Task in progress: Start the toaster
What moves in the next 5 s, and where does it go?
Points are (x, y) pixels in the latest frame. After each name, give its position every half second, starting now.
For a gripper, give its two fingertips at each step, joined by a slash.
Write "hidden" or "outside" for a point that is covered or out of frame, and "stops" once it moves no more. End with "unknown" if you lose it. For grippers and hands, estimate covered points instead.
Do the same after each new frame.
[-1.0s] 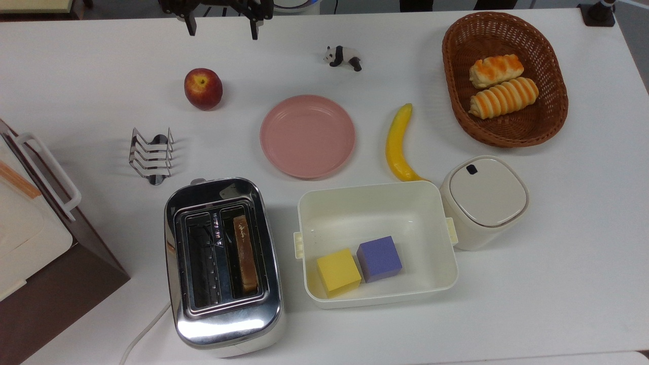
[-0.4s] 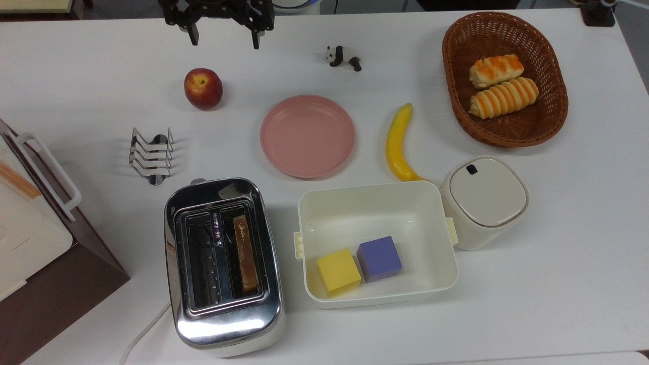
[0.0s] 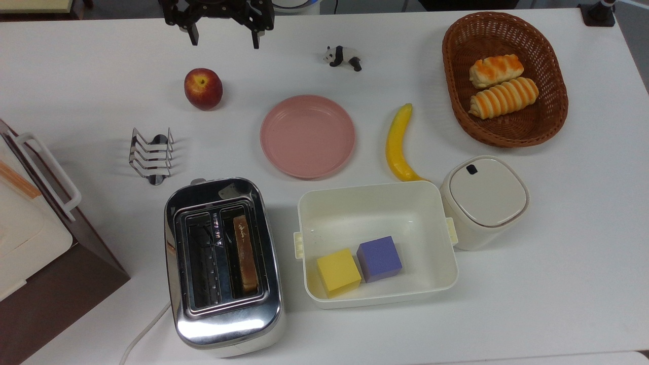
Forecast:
gripper: (200, 43)/(255, 46) (201, 44)/(254, 46) (223, 51)/(235, 51) (226, 68)/(226, 68) (222, 135)/(222, 135) (206, 177)/(207, 177) (197, 188)/(197, 188) (202, 202)/(203, 202) (202, 206)/(202, 206) (194, 153)/(195, 153) (184, 79)/(212, 80)

